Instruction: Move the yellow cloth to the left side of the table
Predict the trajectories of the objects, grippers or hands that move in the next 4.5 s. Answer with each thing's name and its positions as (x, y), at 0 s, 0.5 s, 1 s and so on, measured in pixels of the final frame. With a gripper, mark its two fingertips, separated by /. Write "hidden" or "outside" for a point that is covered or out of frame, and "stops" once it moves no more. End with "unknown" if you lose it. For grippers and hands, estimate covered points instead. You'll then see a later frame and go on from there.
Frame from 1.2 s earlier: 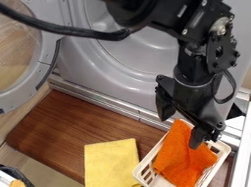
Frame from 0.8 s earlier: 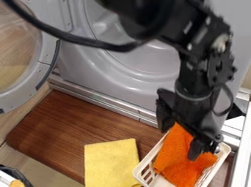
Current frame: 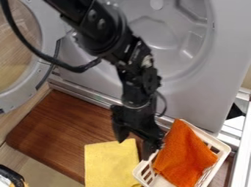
yellow cloth: (112, 167) (112, 167) (112, 167) (112, 167) (112, 167) (101, 161) (87, 150) (72, 141) (65, 140) (61, 141)
white plastic basket: (182, 162) (182, 162) (179, 159) (176, 157) (176, 157) (194, 163) (199, 166) stops
orange cloth: (183, 156) (183, 156) (179, 152) (176, 150) (176, 151) (191, 156) (196, 157) stops
black robot gripper: (121, 142)/(146, 159) (108, 152)/(132, 168) (107, 159)/(131, 174) (106, 164)/(129, 178) (106, 165)/(129, 178) (95, 159)/(118, 168) (81, 148)/(102, 157) (67, 139)/(87, 148) (59, 136)/(80, 145) (54, 134)/(76, 144)

